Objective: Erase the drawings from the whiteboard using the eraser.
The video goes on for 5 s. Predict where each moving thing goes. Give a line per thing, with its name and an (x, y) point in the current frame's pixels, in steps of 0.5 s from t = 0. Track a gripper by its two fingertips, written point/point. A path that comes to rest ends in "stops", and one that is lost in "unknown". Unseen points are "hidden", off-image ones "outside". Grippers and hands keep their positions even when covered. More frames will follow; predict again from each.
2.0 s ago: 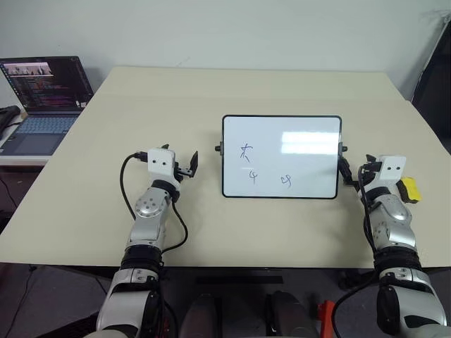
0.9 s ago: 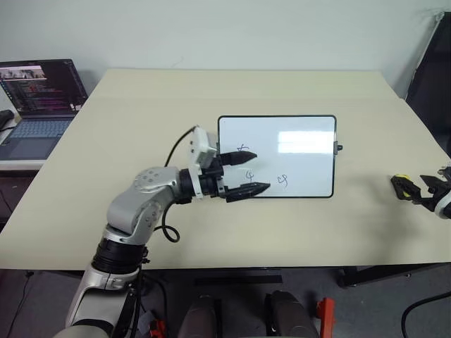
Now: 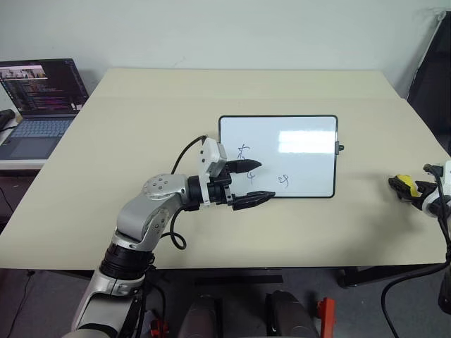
yellow and black eraser: (406, 187) (352, 165) (299, 143) (251, 132) (248, 154) (247, 159) (254, 147) (262, 134) (286, 136) (358, 172) (374, 179)
left gripper: (261, 165)/(276, 193) (238, 165)/(253, 191) (214, 166)/(230, 189) (195, 170)/(213, 191) (195, 170)/(213, 192) (196, 168)/(214, 191) (198, 166)/(216, 189) (200, 164)/(217, 188) (199, 158)/(215, 183) (192, 158)/(206, 185) (191, 159)/(204, 187)
right gripper: (388, 179)/(407, 180) (335, 160)/(352, 157) (282, 141)/(297, 135) (236, 134)/(248, 124) (235, 158)/(244, 147) (236, 163)/(243, 151) (243, 149)/(252, 139) (250, 136)/(261, 126) (269, 136)/(282, 127) (337, 174)/(352, 164) (352, 180)/(369, 171)

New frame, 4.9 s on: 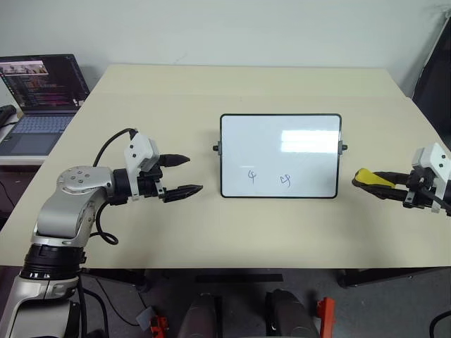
yellow and black eraser: (374, 180) (375, 173) (372, 159) (295, 154) (261, 159) (251, 185) (255, 172) (260, 161) (257, 166) (297, 147) (373, 170)
left gripper: (190, 159)/(204, 187) (192, 159)/(205, 186) (192, 159)/(206, 186) (198, 170)/(210, 197) (200, 176)/(213, 202) (200, 176)/(213, 201) (201, 174)/(214, 200) (202, 173)/(215, 199) (203, 171)/(216, 197) (204, 168)/(215, 194) (197, 163)/(209, 190)
right gripper: (352, 182)/(369, 173) (353, 174)/(370, 165) (350, 160)/(367, 152) (277, 156)/(291, 146) (248, 161)/(259, 151) (239, 189)/(247, 177) (244, 176)/(253, 164) (249, 164)/(259, 153) (247, 170)/(256, 158) (280, 151)/(295, 138) (352, 172)/(368, 161)

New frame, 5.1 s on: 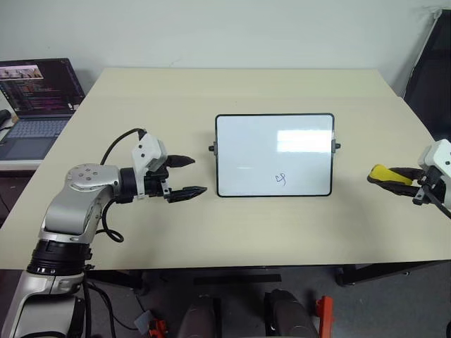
yellow and black eraser: (390, 177) (381, 156) (372, 158) (305, 150) (288, 163) (284, 173) (291, 186) (293, 159) (366, 117) (410, 142) (405, 176)
left gripper: (195, 161)/(207, 189) (195, 158)/(207, 186) (196, 159)/(207, 187) (204, 162)/(214, 191) (208, 168)/(218, 197) (207, 168)/(217, 196) (207, 167)/(217, 195) (209, 166)/(218, 195) (241, 167)/(248, 198) (251, 159)/(259, 191) (242, 145)/(256, 176)
right gripper: (367, 179)/(384, 168) (359, 158)/(376, 148) (350, 160)/(367, 149) (288, 152)/(302, 141) (276, 165)/(285, 154) (273, 177)/(282, 166) (280, 189)/(289, 177) (282, 162)/(292, 152) (352, 114)/(369, 109) (398, 131)/(421, 129) (393, 153)/(423, 154)

